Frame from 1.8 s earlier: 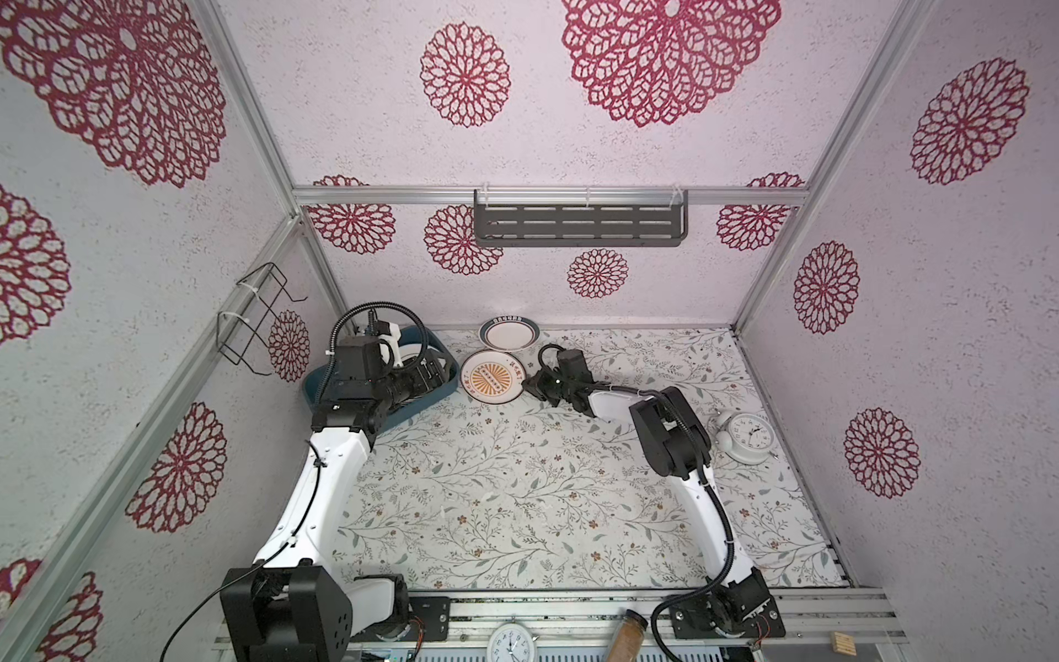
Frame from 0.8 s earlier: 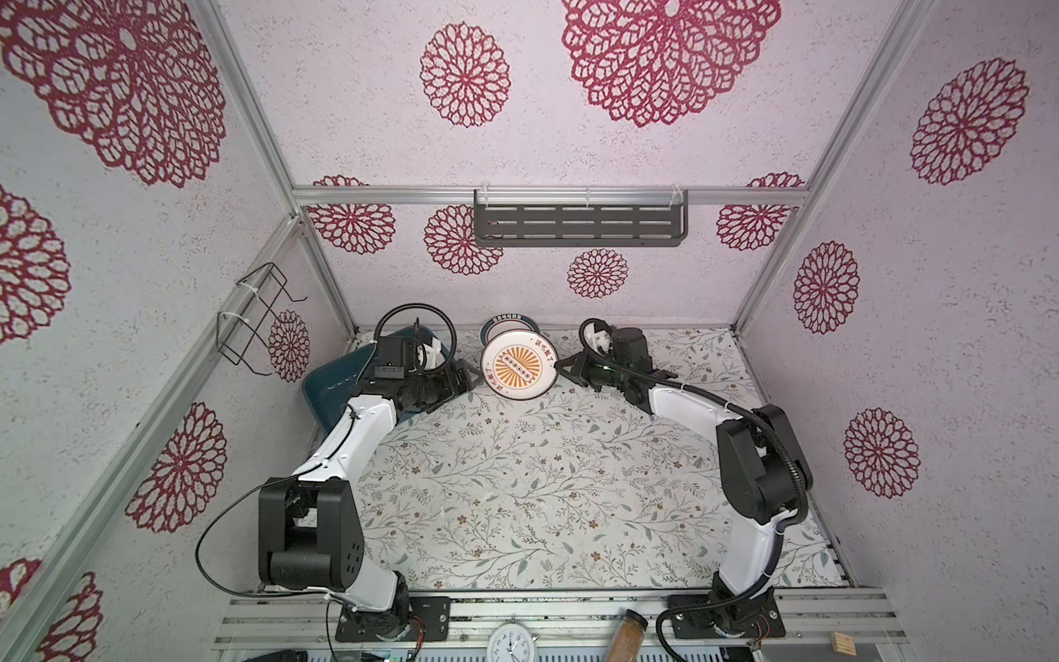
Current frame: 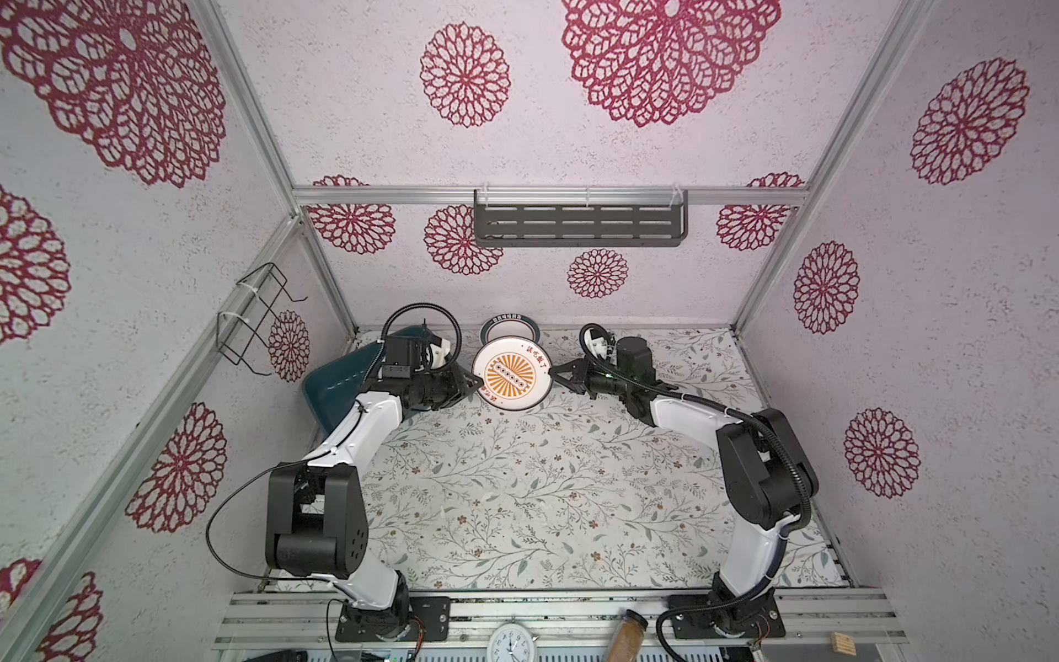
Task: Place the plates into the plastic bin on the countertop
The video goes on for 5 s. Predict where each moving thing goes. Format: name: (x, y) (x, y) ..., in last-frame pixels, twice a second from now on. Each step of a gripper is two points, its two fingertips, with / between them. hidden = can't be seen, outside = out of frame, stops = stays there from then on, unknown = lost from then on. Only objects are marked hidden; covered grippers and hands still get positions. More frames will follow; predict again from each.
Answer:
white plate with orange sunburst: (511, 372) (510, 374) (500, 372) (465, 366) (430, 361) (410, 360) (411, 364) stops
robot's left gripper: (476, 386)/(482, 382) (479, 382)/(480, 381) (469, 380)/(470, 379) (442, 377)/(443, 376) (405, 373)/(405, 371) (390, 377)/(391, 375) (391, 382)/(396, 372) (376, 390)/(396, 365) (414, 359)/(445, 337) (488, 361)/(512, 340) (501, 368)/(518, 344)
robot's right gripper: (551, 371)/(551, 372) (545, 368)/(550, 374) (547, 355)/(564, 365) (578, 344)/(605, 350) (619, 347)/(654, 351) (659, 351)/(700, 358) (656, 357)/(697, 364) (636, 364)/(670, 375) (623, 361)/(653, 373) (627, 359)/(656, 371) (632, 359)/(661, 372)

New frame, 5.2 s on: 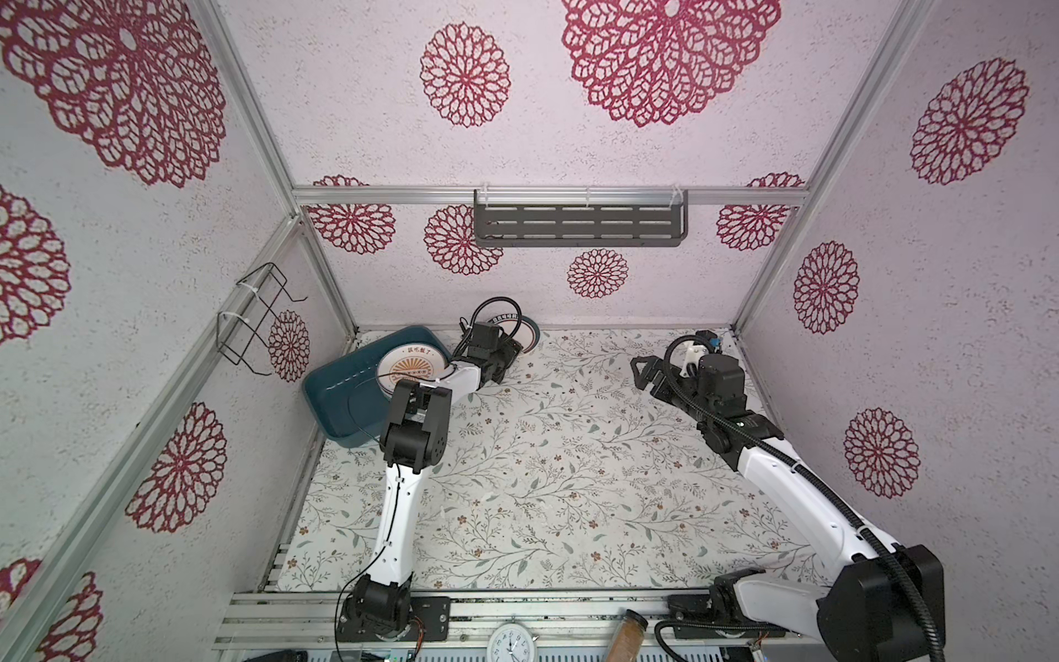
white plate with dark green rim: (510, 334) (511, 334) (512, 340) (514, 339) (479, 341) (420, 359) (411, 364) stops
robot's left gripper: (503, 365)/(517, 343) (506, 356)/(511, 346) (507, 353)/(507, 351) (505, 366)/(506, 364) (450, 360)/(451, 359) (405, 384)/(406, 382) (407, 384)/(408, 382) (408, 383)/(409, 380) (410, 390)/(417, 375) (392, 389)/(405, 365) (364, 394)/(398, 366)
robot's right gripper: (633, 361)/(663, 374) (638, 361)/(669, 375) (648, 358)/(680, 373) (650, 359)/(682, 374) (654, 363)/(686, 379) (649, 363)/(681, 379) (647, 365)/(680, 379) (649, 365)/(682, 380) (649, 366)/(681, 380) (651, 365)/(684, 380) (680, 380)/(721, 395)

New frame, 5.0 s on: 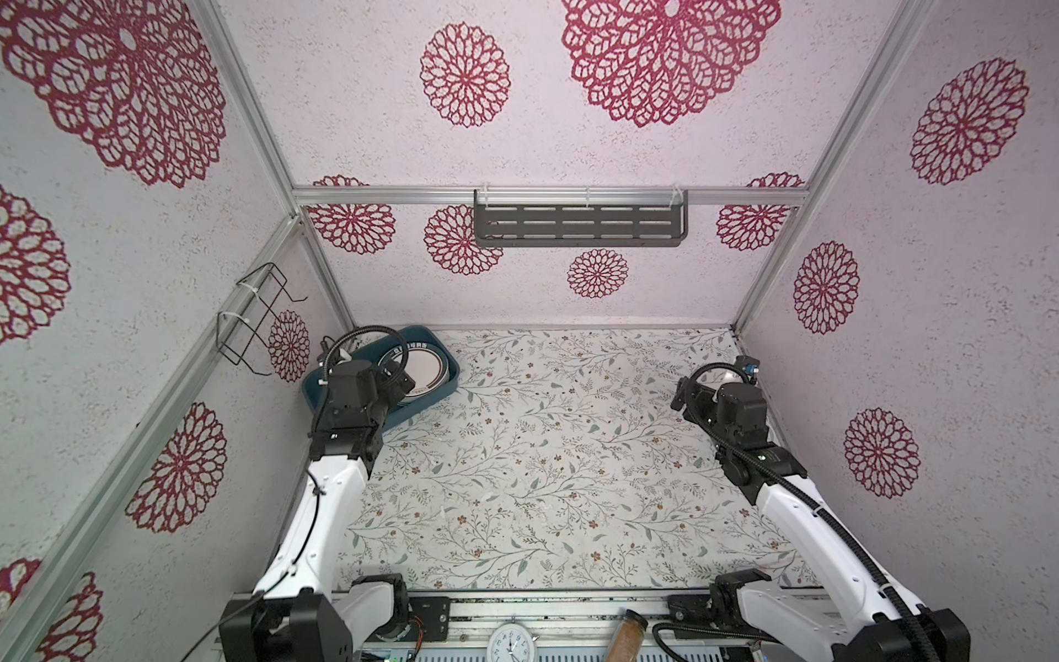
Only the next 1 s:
robot's left gripper: (365, 394)/(398, 366) (351, 440)/(393, 422) (362, 426)/(403, 413)
robot's right gripper: (680, 380)/(721, 395) (700, 428)/(744, 442) (687, 418)/(729, 425)

